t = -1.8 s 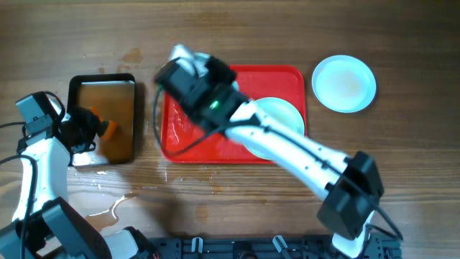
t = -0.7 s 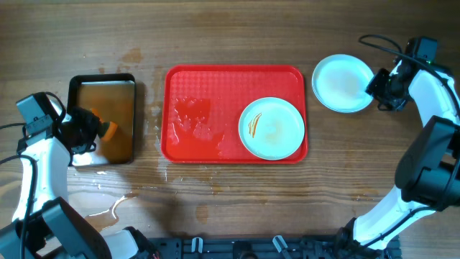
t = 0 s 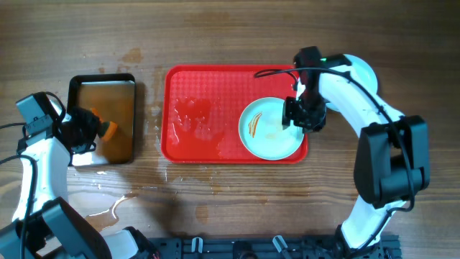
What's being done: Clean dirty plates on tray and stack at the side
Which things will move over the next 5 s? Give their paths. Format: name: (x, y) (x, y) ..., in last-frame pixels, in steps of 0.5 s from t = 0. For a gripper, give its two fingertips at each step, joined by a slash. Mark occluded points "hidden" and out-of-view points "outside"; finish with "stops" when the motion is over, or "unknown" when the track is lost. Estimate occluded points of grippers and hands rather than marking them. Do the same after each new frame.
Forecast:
light blue plate: (272, 128) (272, 128) (269, 127) (266, 126) (249, 120) (238, 117) (235, 116) (229, 114) (227, 114) stops
orange and green sponge: (100, 124) (100, 124) (100, 124) (100, 124) (106, 121) (112, 118) (141, 114) (187, 109) (213, 112) (227, 116) (209, 111)
robot's left gripper: (99, 123)/(99, 123) (98, 122)/(98, 122) (98, 122)/(98, 122) (98, 122)/(98, 122) (102, 120)/(102, 120) (112, 115)/(112, 115) (112, 115)/(112, 115) (184, 103)/(184, 103) (221, 111)/(221, 111) (226, 115)/(226, 115) (197, 108)/(197, 108)
robot's right gripper: (286, 128)/(303, 132) (285, 141)/(306, 146) (283, 143)/(303, 149) (282, 140)/(299, 146) (265, 129)/(272, 131) (263, 115)/(272, 117) (256, 123)/(261, 125) (255, 114)/(258, 115) (257, 114)/(257, 114) stops

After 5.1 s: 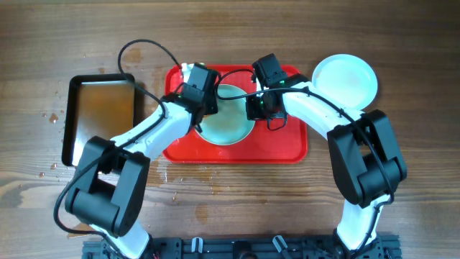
light blue plate: (224, 114) (224, 115) (223, 117) (221, 118) (219, 120) (227, 108) (214, 75) (208, 90) (269, 65) (281, 53) (283, 50)
orange and green sponge: (206, 109) (217, 110) (212, 112) (207, 114) (201, 117) (106, 112) (98, 124) (98, 124) (97, 124) (96, 127) (96, 131)
robot's left gripper: (201, 99)/(201, 99) (216, 106)/(216, 106) (172, 84)/(172, 84) (212, 114)/(212, 114) (179, 105)/(179, 105) (99, 109)/(99, 109) (92, 120)/(92, 120) (92, 120)/(92, 120) (90, 117)/(90, 117) (90, 127)/(106, 99) (90, 122)/(90, 122)
robot's right gripper: (254, 114)/(254, 114) (254, 114)/(254, 114) (251, 115)/(251, 115) (251, 115)/(251, 115) (248, 117)/(248, 116) (256, 96)/(257, 96) (233, 54)/(233, 54) (215, 59)/(215, 59) (300, 59)/(301, 59) (309, 54)/(309, 54) (318, 51)/(318, 51)

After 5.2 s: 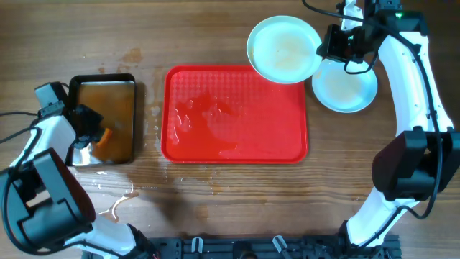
light blue plate: (285, 50) (285, 50) (287, 50) (304, 57) (338, 79) (344, 83) stops
robot's left gripper: (94, 127)/(94, 127) (81, 115)/(81, 115) (94, 132)/(94, 132) (69, 125)/(89, 94) stops
robot's right gripper: (318, 52)/(318, 52) (318, 52)/(318, 53) (318, 52)/(318, 53) (360, 54)/(360, 55) (368, 82)/(385, 93) (359, 86)/(385, 98) (350, 97)/(372, 130) (351, 111)/(375, 146) (306, 132)/(336, 124) (318, 134)/(352, 128) (326, 132)/(366, 130)

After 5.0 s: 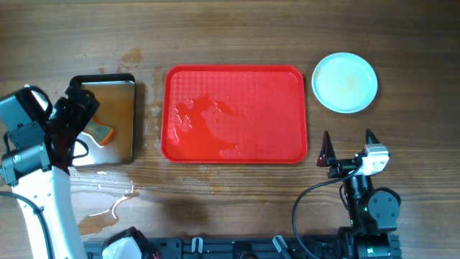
robot's left gripper: (70, 125)/(91, 94) (70, 125)/(91, 94) (80, 139)/(100, 107) (124, 146)/(152, 132) (131, 152)/(161, 143) (131, 140)/(165, 137) (127, 137)/(163, 137) (123, 135)/(162, 138) (116, 137)/(156, 136) stops

